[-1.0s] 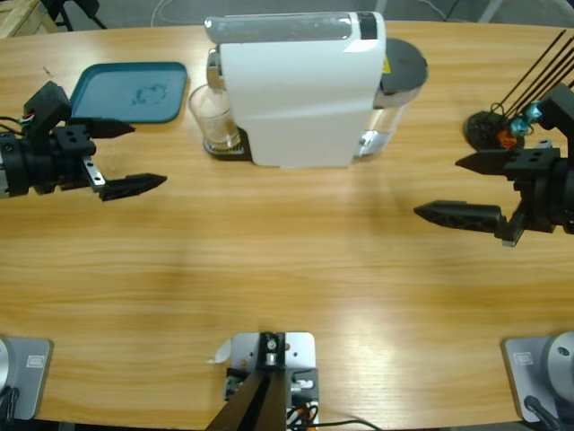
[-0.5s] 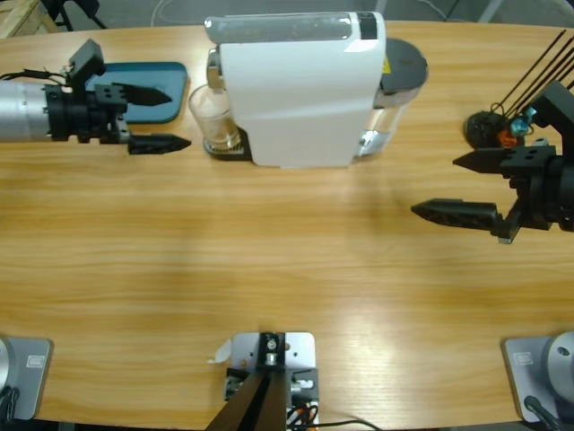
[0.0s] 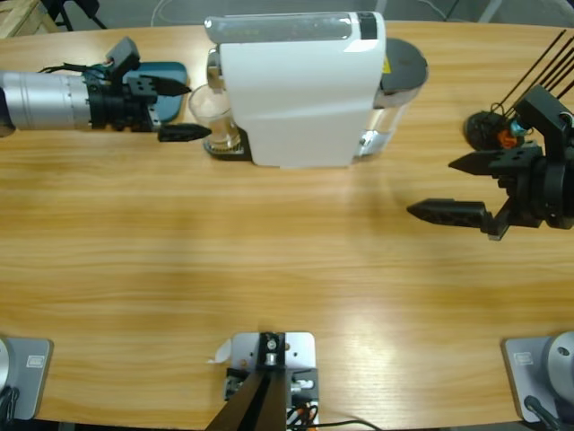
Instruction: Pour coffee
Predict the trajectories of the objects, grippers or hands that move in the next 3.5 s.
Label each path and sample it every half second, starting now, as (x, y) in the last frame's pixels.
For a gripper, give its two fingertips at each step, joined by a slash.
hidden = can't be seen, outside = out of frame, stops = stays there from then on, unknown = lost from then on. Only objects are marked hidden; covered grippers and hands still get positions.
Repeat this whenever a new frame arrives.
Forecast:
clear drinking glass: (214, 118) (214, 118) (213, 115) (210, 113) (134, 68) (115, 64) (115, 74) (115, 75)
robot's left gripper: (173, 85)/(190, 126) (189, 77)/(206, 118) (200, 89)/(205, 102) (201, 94)/(201, 94) (119, 46)/(119, 46) (88, 59)/(88, 59) (78, 58)/(119, 60) (35, 34)/(82, 34)

